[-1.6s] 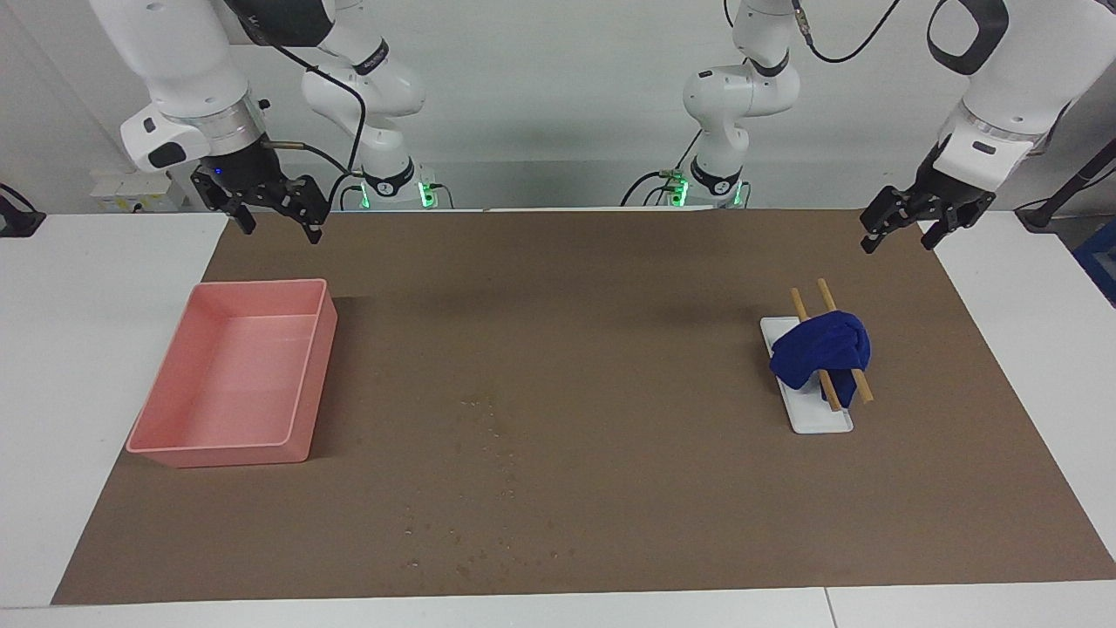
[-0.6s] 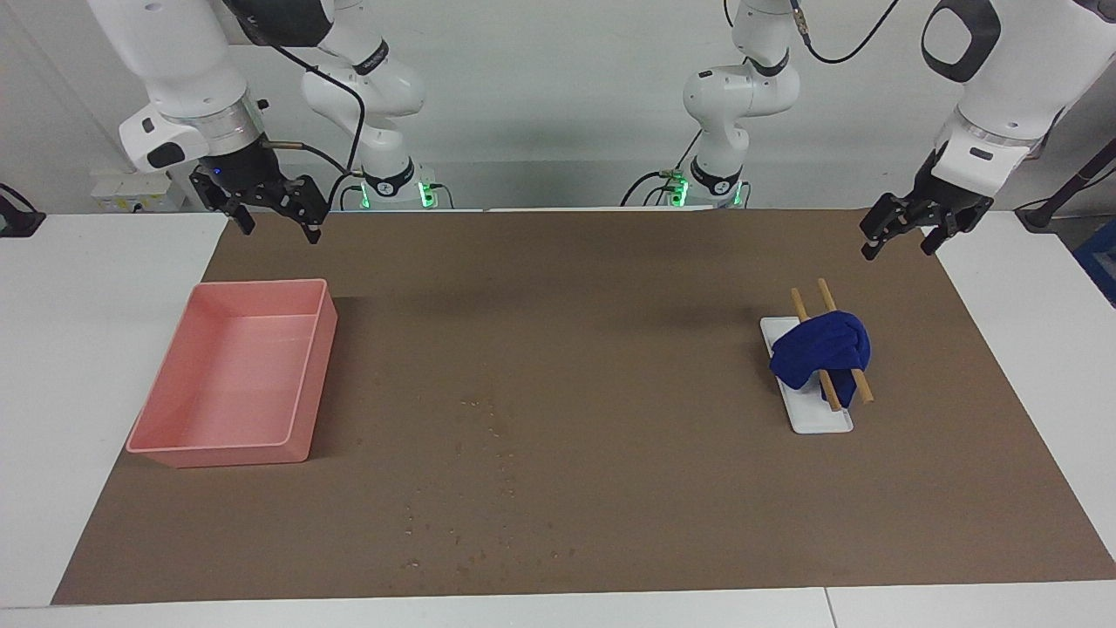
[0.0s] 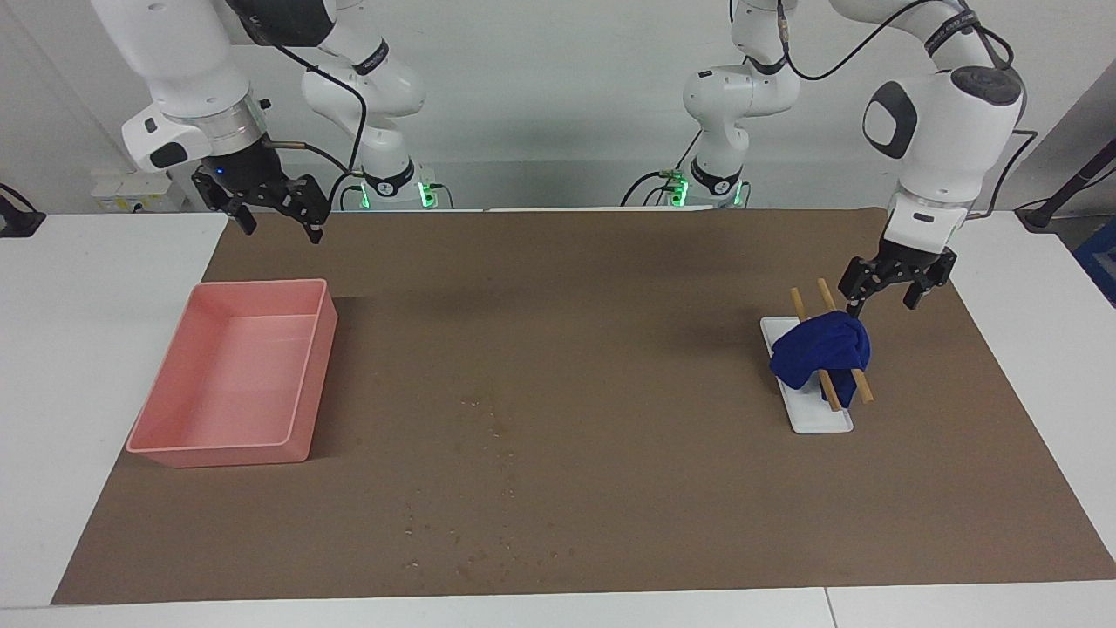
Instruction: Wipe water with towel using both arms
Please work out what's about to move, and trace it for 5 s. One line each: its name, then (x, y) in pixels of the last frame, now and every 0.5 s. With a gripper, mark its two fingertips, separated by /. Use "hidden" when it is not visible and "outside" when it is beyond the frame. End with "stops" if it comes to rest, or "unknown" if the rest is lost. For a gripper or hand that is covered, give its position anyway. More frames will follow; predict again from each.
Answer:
blue towel: (821, 352) (820, 353) (820, 353) (828, 341) (800, 314) (732, 279) (630, 267) (562, 245) (532, 230) (526, 227) (517, 236)
robot's left gripper: (858, 312)/(911, 303) (829, 341)/(875, 330) (834, 343)/(858, 337) (853, 328)/(863, 325) (831, 292)/(841, 289) (754, 263)/(759, 258) (646, 245)/(648, 238) (588, 223)/(585, 216) (539, 195)/(536, 189) (541, 197)/(537, 189) (562, 205)/(546, 177)
robot's right gripper: (253, 229)/(315, 238) (259, 231)/(321, 239) (259, 231)/(321, 239) (259, 231)/(321, 239) (287, 229)/(341, 242) (397, 215)/(429, 242) (487, 202)/(498, 240) (513, 198)/(519, 243) (524, 200)/(528, 245) (530, 216)/(533, 237) (521, 237)/(522, 246)

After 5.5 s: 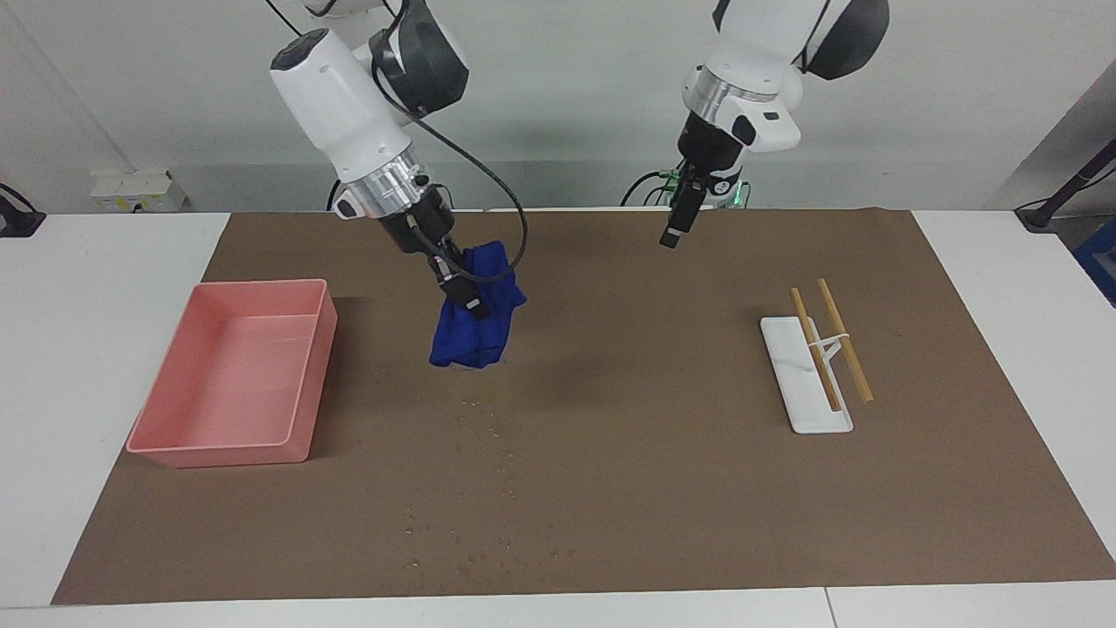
blue towel: (478, 310) (426, 430) (447, 465) (469, 490) (495, 470) (480, 454) (475, 416) (474, 370) (470, 327) (422, 296) (313, 302)
robot's left gripper: (672, 244)/(680, 210) (766, 246)/(794, 220) (846, 242)/(894, 231) (856, 248)/(909, 242) (865, 263)/(920, 260) (849, 273)/(904, 272) (843, 273)/(898, 272) (835, 271)/(891, 270) (841, 262)/(898, 263) stops
robot's right gripper: (478, 313)/(480, 320) (432, 432)/(437, 438) (456, 485)/(461, 491) (477, 485)/(482, 490) (506, 462)/(512, 466) (488, 445)/(494, 451) (478, 409)/(483, 414) (480, 360)/(486, 364) (476, 313)/(482, 319) (431, 287)/(437, 293) (307, 290)/(315, 295)

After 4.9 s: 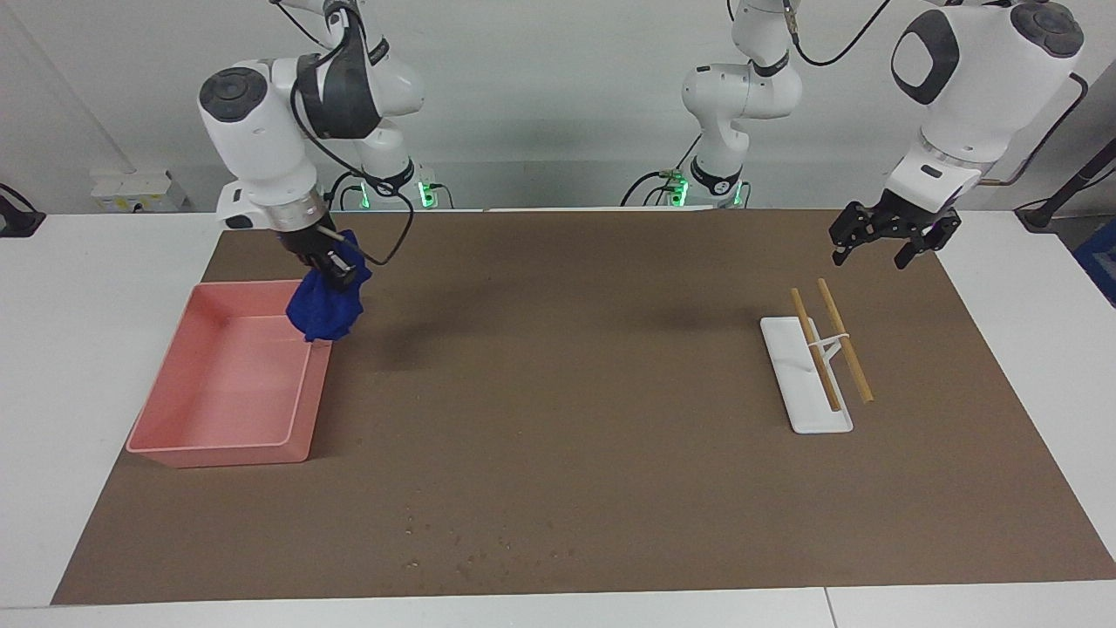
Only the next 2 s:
blue towel: (328, 295) (255, 328) (274, 342) stops
robot's right gripper: (333, 286)/(342, 291) (258, 318)/(266, 323) (268, 327)/(286, 338) (239, 291)/(287, 306) (247, 247)/(308, 256)

